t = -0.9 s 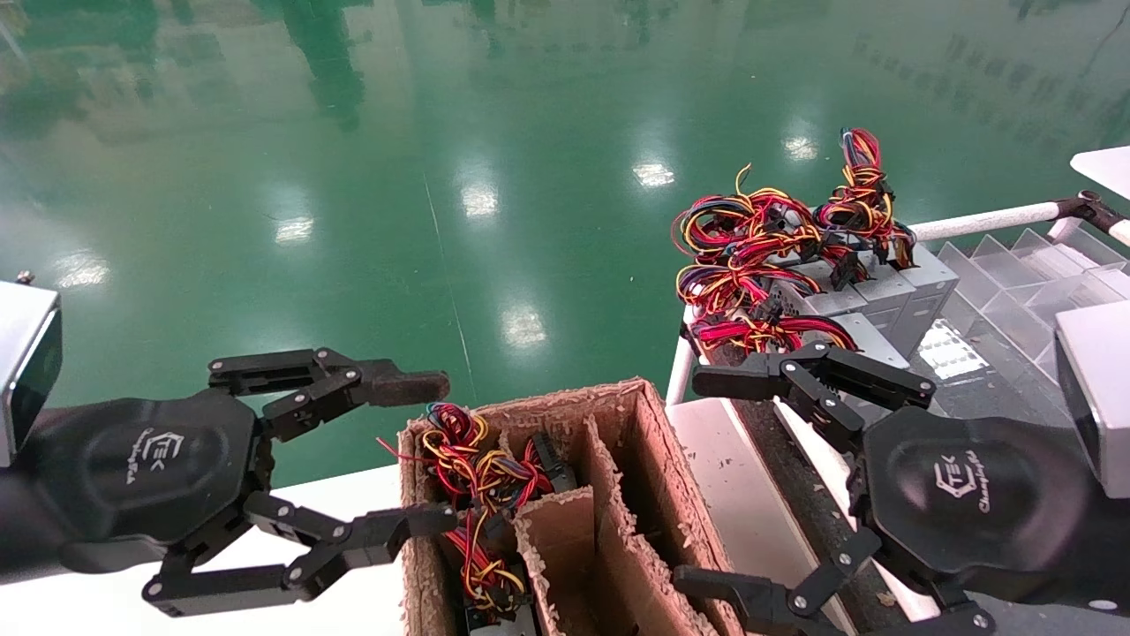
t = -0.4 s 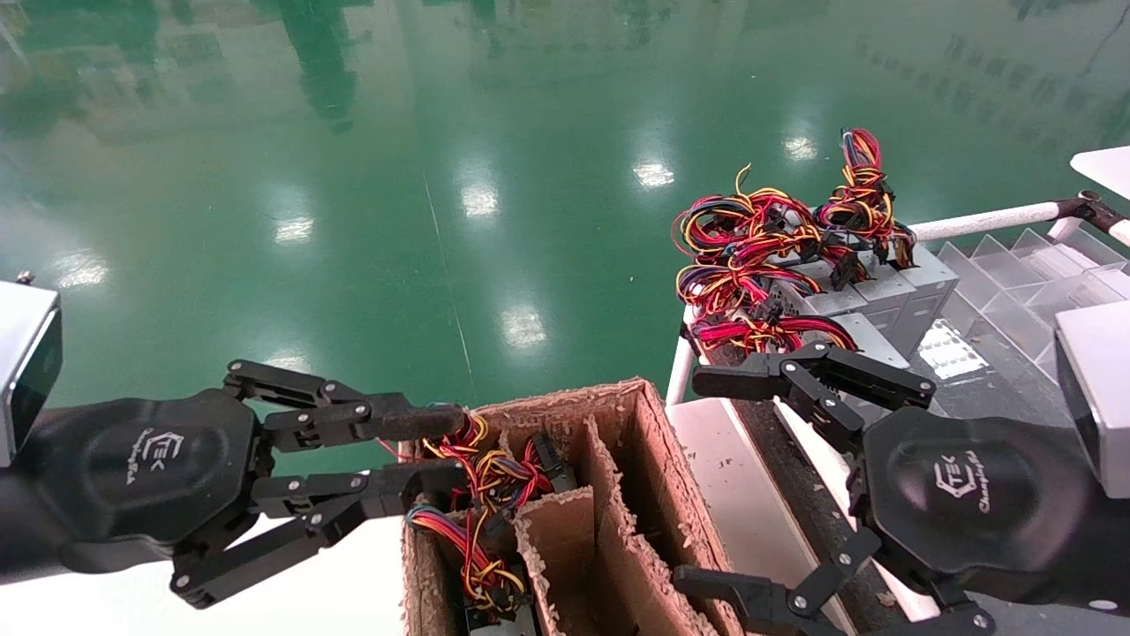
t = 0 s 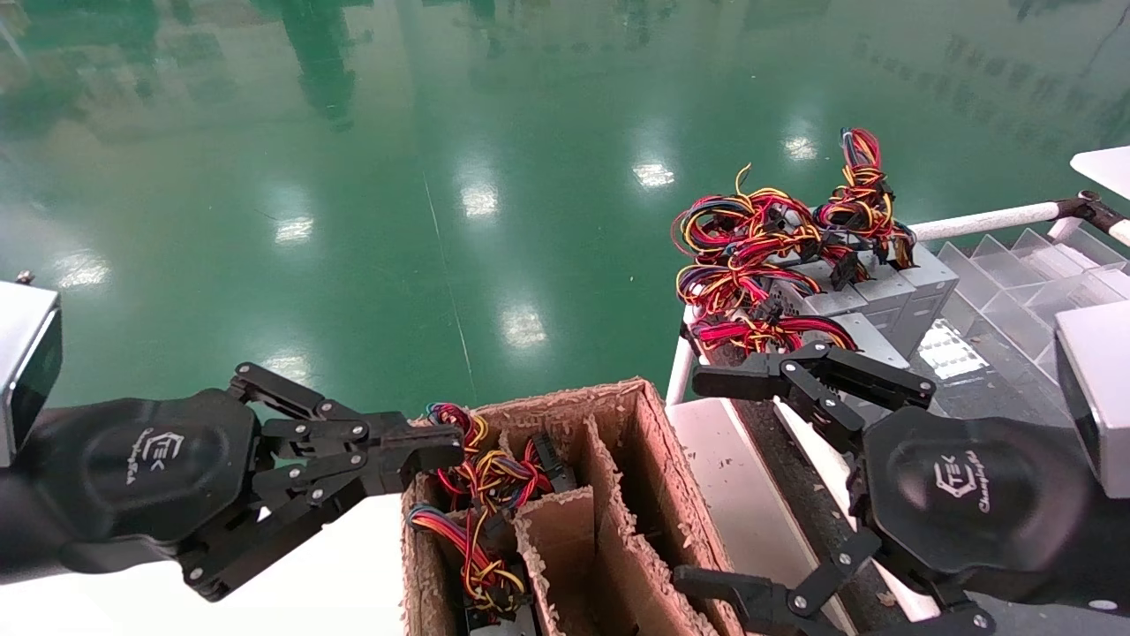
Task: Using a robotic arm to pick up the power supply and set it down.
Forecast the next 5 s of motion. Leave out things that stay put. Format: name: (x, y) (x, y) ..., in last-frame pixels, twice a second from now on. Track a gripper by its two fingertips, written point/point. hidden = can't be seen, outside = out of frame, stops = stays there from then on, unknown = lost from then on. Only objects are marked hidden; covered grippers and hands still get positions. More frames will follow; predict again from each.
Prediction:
grey power supply with coloured cables: (493, 604) (493, 604) (493, 604) (493, 604) (493, 604) (493, 604) (493, 604) (502, 589) (548, 515) (595, 441) (758, 372)
robot's left gripper: (465, 458)/(464, 435) (465, 454)/(464, 438) (461, 481)/(460, 415) (443, 527)/(444, 381) (428, 551)/(431, 367) stops
robot's right gripper: (682, 577)/(692, 417) (681, 566)/(692, 413) (614, 541)/(641, 435) (487, 592)/(525, 494) outside/(480, 547) (439, 599)/(460, 537) (434, 566)/(441, 545) (445, 542)/(448, 534) (483, 454)/(487, 446) (603, 305)/(607, 300) (829, 158)/(832, 154)

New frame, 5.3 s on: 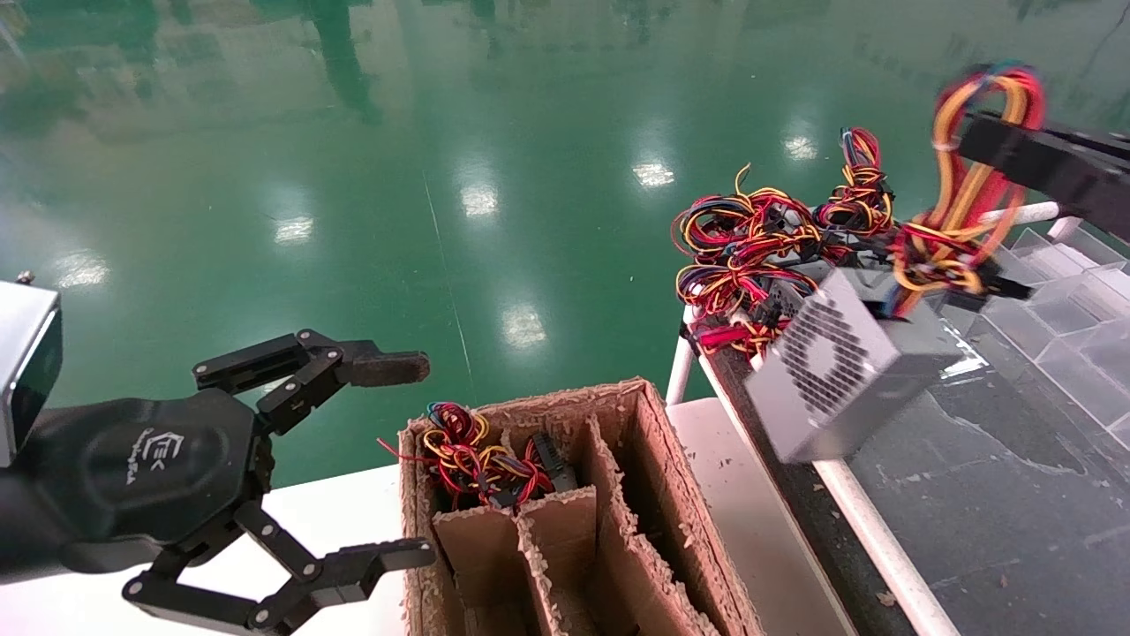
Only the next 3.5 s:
grey power supply with coloured cables: (874, 332) (952, 363) (1019, 382) (975, 371) (930, 361) (911, 356) stops
robot's right gripper: (954, 153)/(956, 150) outside (1061, 219)/(1065, 216) (955, 223)/(959, 220) (938, 220)/(944, 215) (940, 213)/(960, 198) (896, 232)/(933, 194) (835, 279)/(874, 215)

